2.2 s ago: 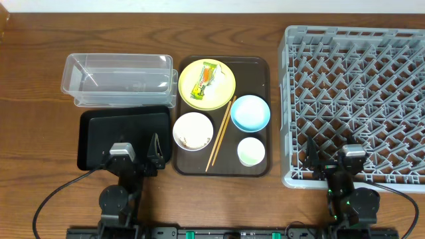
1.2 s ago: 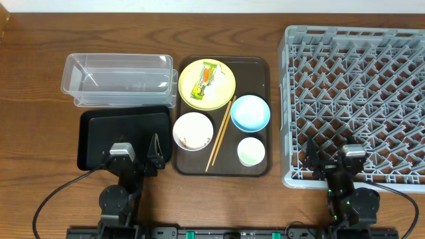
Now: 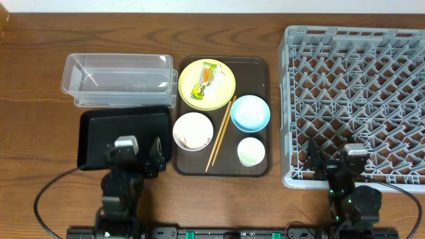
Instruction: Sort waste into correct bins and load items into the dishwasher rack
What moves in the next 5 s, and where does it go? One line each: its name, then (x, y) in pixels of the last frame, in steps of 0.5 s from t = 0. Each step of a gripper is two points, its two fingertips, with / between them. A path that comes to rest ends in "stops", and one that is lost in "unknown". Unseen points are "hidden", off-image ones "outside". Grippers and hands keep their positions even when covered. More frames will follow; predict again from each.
left gripper: (109, 145)/(158, 137) (138, 130)/(163, 129) (154, 126)/(169, 126) (175, 106)/(190, 107) (199, 80)/(213, 83) (205, 82)/(219, 86) (205, 82)/(218, 87) (207, 80)/(219, 85) (209, 80)/(219, 84) (211, 80)/(218, 82) (210, 76)/(215, 77)
right gripper: (311, 138)/(353, 137) (316, 126)/(347, 121) (311, 124)/(340, 119) stops

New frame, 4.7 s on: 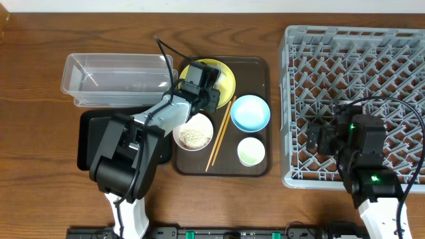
crumpled white tissue: (215, 76) (214, 68) (159, 53) hidden hidden (143, 93) stops
left gripper: (212, 80)/(216, 82) (209, 73)/(214, 74) (156, 60)/(162, 62) (140, 69)/(156, 80) (169, 70)/(186, 76) (191, 76)/(208, 81) (198, 82)/(212, 86) (198, 83)/(207, 86) (186, 74)/(191, 76) (147, 70)/(153, 73) (139, 65)/(154, 74)

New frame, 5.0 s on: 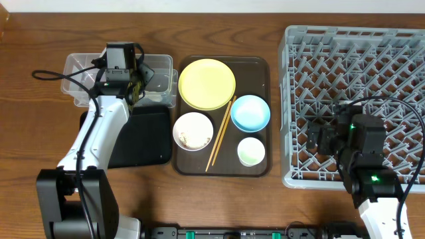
white bowl: (193, 131) (193, 131) (193, 131) (193, 131) (193, 131) (193, 130) (165, 121) (153, 122) (143, 123) (141, 119) (139, 115)
leftover rice: (193, 138) (193, 138) (193, 138) (193, 138) (192, 137) (192, 136) (162, 129) (149, 136) (137, 143) stops
left gripper: (139, 65)/(154, 74) (147, 66)/(164, 80) (192, 99)/(205, 103) (206, 121)/(218, 118) (207, 122)/(215, 119) (207, 122)/(212, 120) (178, 112)/(183, 110) (157, 112)/(161, 110) (136, 114)/(139, 110) (134, 111)/(138, 107) (133, 108)/(136, 104)

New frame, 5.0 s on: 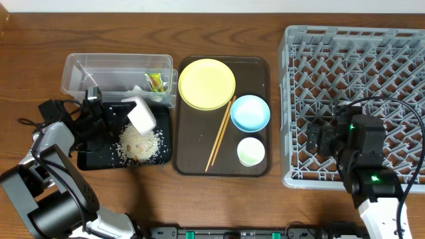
white bowl: (139, 115) (148, 116) (165, 120) (193, 128) stops
pale green cup: (251, 151) (251, 151) (251, 151) (251, 151) (251, 151) (251, 151) (249, 151) (244, 142) (230, 93) (243, 90) (255, 100)
left gripper: (133, 108)/(136, 104) (142, 107)/(145, 103) (164, 110)/(168, 107) (207, 119)/(211, 118) (207, 121)/(215, 118) (216, 127)/(228, 127) (235, 143)/(234, 142) (235, 137)/(230, 135) (220, 92)/(220, 94) (232, 88)/(231, 93) (244, 97)/(242, 102)
right gripper: (310, 124)/(339, 119) (310, 124)/(339, 119) (310, 124)/(339, 119) (310, 124)/(339, 119) (310, 124)/(339, 119) (310, 124)/(339, 119) (310, 124)/(339, 119) (311, 119)/(338, 113) (281, 119)/(305, 106) (262, 125)/(277, 102) (259, 122)/(272, 95)

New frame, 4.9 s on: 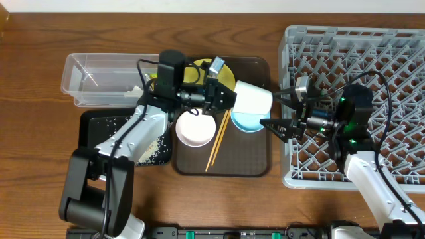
pale green cup: (253, 99) (262, 106) (263, 105) (265, 104) (267, 102) (283, 101) (314, 103) (352, 112) (350, 123) (346, 126) (341, 129)
left gripper: (242, 96)/(240, 101) (251, 102)/(250, 107) (251, 102)/(250, 107) (242, 101)/(241, 107) (232, 101)/(233, 108) (215, 101)/(216, 108) (198, 102)/(199, 108) (194, 103)/(195, 108) (194, 103)/(195, 108) (194, 103)/(195, 108) (188, 110)/(188, 116)
right gripper: (260, 121)/(272, 95) (258, 122)/(270, 94) (256, 120)/(269, 95) (258, 118)/(273, 96) (260, 116)/(277, 97) (275, 112)/(293, 94) (306, 112)/(324, 94) (344, 120)/(358, 104) (343, 127)/(357, 112) (338, 127)/(354, 115) (333, 117)/(353, 105)

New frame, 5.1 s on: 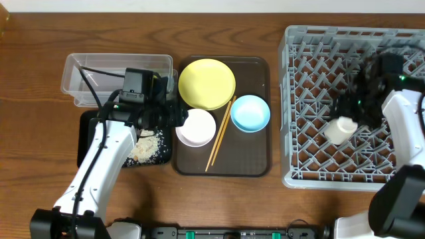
light blue bowl: (250, 114) (250, 114) (250, 114) (250, 113) (256, 93) (315, 24) hidden hidden (311, 55) (307, 58) (303, 60)
left gripper: (187, 112)/(187, 118) (157, 129)/(167, 130) (156, 129)/(166, 130) (156, 129)/(166, 130) (156, 129)/(166, 130) (156, 129)/(166, 130) (156, 129)/(166, 130) (156, 129)/(166, 130) (156, 129)/(166, 130) (150, 129)/(160, 131) (144, 130)/(153, 131)
right gripper: (332, 115)/(353, 103) (274, 84)/(290, 68) (259, 103)/(273, 91) (258, 108)/(264, 104) (265, 88)/(270, 84) (319, 27)/(325, 25) (318, 35)/(324, 34) (312, 39)/(318, 38) (304, 49)/(316, 46) (271, 70)/(285, 64) (232, 94)/(246, 85)

